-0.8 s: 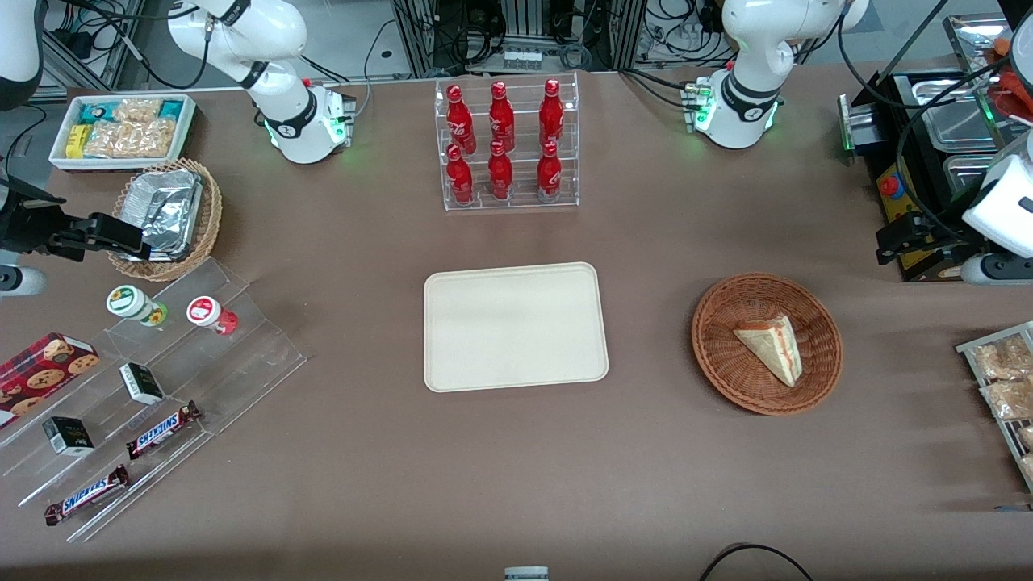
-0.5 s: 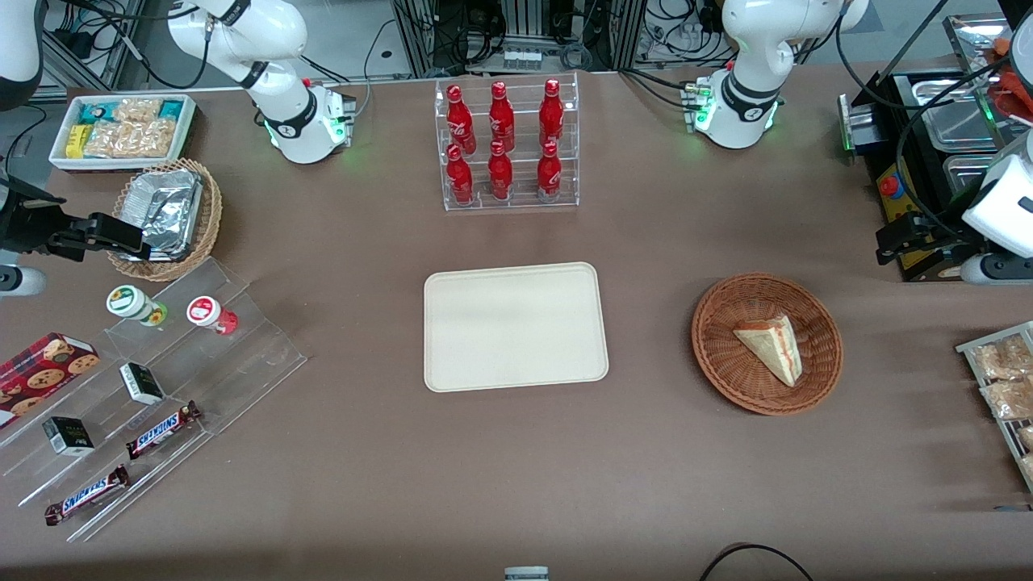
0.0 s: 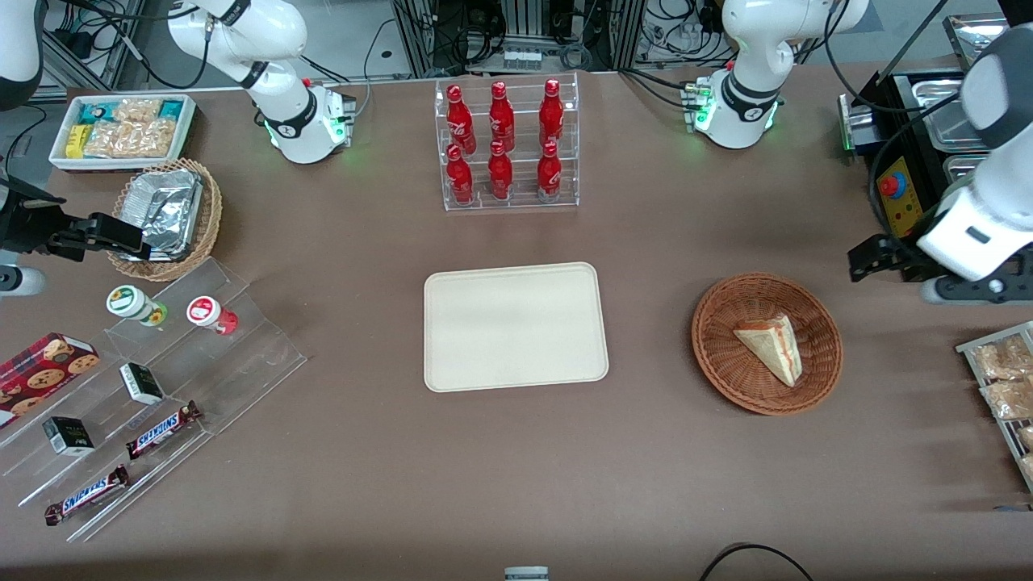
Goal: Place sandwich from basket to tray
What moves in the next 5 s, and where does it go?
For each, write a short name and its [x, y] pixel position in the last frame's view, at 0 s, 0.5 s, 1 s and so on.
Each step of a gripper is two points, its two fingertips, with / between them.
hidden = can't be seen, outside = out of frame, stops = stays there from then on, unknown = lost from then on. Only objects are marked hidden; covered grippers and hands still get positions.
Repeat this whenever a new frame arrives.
triangular sandwich: [773, 347] [773, 347] [773, 347] [773, 347] [774, 344] [776, 331] [778, 319] [683, 303] [577, 309] [526, 322] [511, 324]
gripper: [856, 276]/[919, 276] [804, 313]/[849, 298] [783, 330]/[815, 304] [769, 339]/[799, 313] [760, 346]/[788, 321] [766, 344]/[779, 333] [777, 311]/[787, 305] [679, 277]/[689, 274] [563, 275]/[571, 274] [518, 299]/[525, 299] [505, 307]/[512, 307]

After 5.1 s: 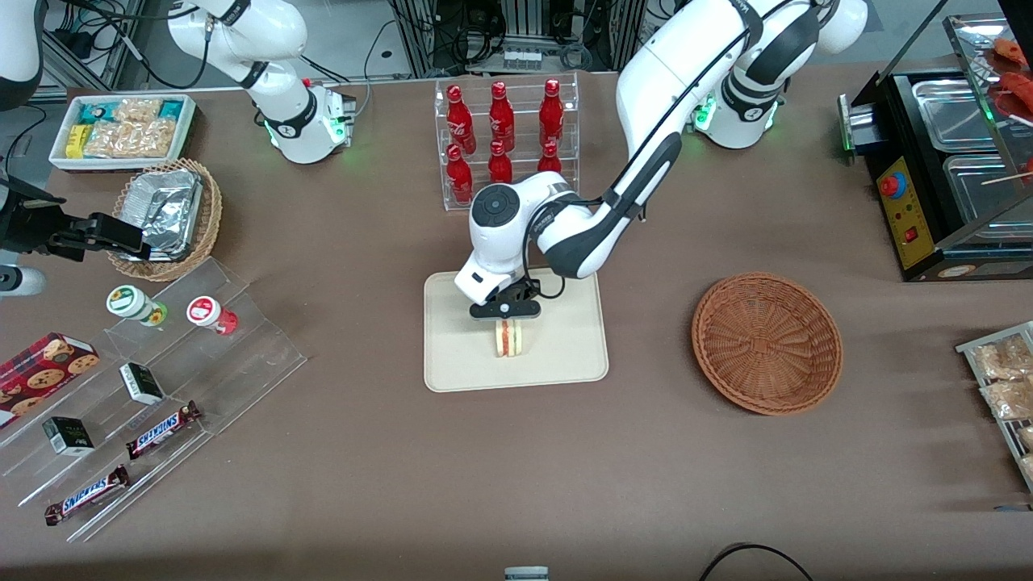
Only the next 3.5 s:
gripper: [505, 307]/[512, 307] [492, 312]/[526, 310] [503, 312]/[549, 302] [585, 310]/[636, 293] [708, 275]/[770, 265] [832, 229]/[897, 230] [855, 226]/[922, 229] [865, 236]/[936, 238]

